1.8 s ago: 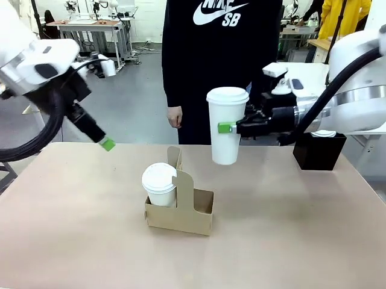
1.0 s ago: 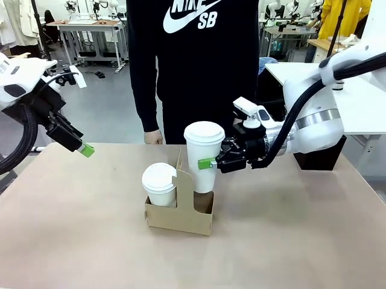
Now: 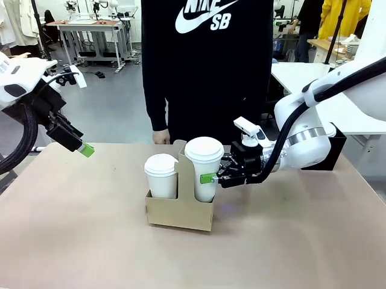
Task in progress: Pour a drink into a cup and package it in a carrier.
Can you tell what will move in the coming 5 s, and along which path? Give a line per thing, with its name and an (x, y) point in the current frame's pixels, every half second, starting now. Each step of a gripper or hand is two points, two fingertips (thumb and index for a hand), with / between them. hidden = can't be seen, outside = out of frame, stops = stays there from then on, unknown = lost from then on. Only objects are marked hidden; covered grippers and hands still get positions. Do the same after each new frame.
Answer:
white lidded paper cup: (204, 169) (201, 173) (201, 179) (207, 182) (210, 185) (209, 190) (210, 192) stops
white lidded paper cup: (163, 183) (162, 187) (162, 189) (166, 190) (169, 191) stops
brown cardboard cup carrier: (180, 195) (180, 198) (180, 200) (184, 200) (187, 199) stops
right gripper: (201, 179)/(200, 165) (199, 184)/(198, 170) (198, 193)/(198, 178) (203, 195)/(202, 179) (206, 197)/(204, 182) (207, 200)/(204, 183) (213, 199)/(206, 172) (224, 194)/(214, 168) (246, 185)/(239, 167) (280, 155)/(285, 150) (303, 154)/(306, 151)
hand on the left: (168, 143)/(164, 146) (174, 142)/(170, 145) (177, 143)/(173, 146) stops

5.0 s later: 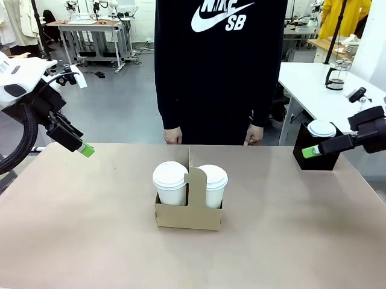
white lidded paper cup: (210, 193) (210, 193) (210, 193) (212, 183) (214, 156) (226, 121) (272, 86) (315, 73) hidden hidden hidden
white lidded paper cup: (171, 190) (171, 190) (171, 190) (174, 180) (180, 154) (201, 122) (260, 86) (307, 70) (333, 74) (344, 77) (347, 78)
brown cardboard cup carrier: (189, 198) (189, 198) (189, 198) (191, 188) (197, 163) (213, 129) (266, 92) (314, 77) (339, 78) (350, 80) (353, 81)
right gripper: (303, 154)/(306, 151) (309, 161)/(312, 158) (308, 160)/(311, 157) (308, 160)/(311, 157) (308, 160)/(311, 157) (308, 160)/(311, 157) (308, 160)/(311, 157) (308, 159)/(311, 156) (309, 159)/(312, 156) (310, 159)/(313, 156) (314, 161)/(317, 158)
hand on the left: (180, 143)/(176, 146) (180, 143)/(176, 146) (187, 133)/(179, 140) (194, 119)/(182, 129) (199, 114)/(191, 120) (217, 94)/(211, 99) (276, 62)/(272, 66) (327, 51)/(326, 55) (355, 57)/(358, 58) (346, 73)/(345, 76) (281, 107)/(283, 110)
hand on the right: (245, 143)/(249, 144) (247, 142)/(246, 145) (247, 142)/(247, 144) (245, 135)/(243, 138) (236, 121)/(237, 124) (232, 112)/(233, 116) outside outside outside outside outside

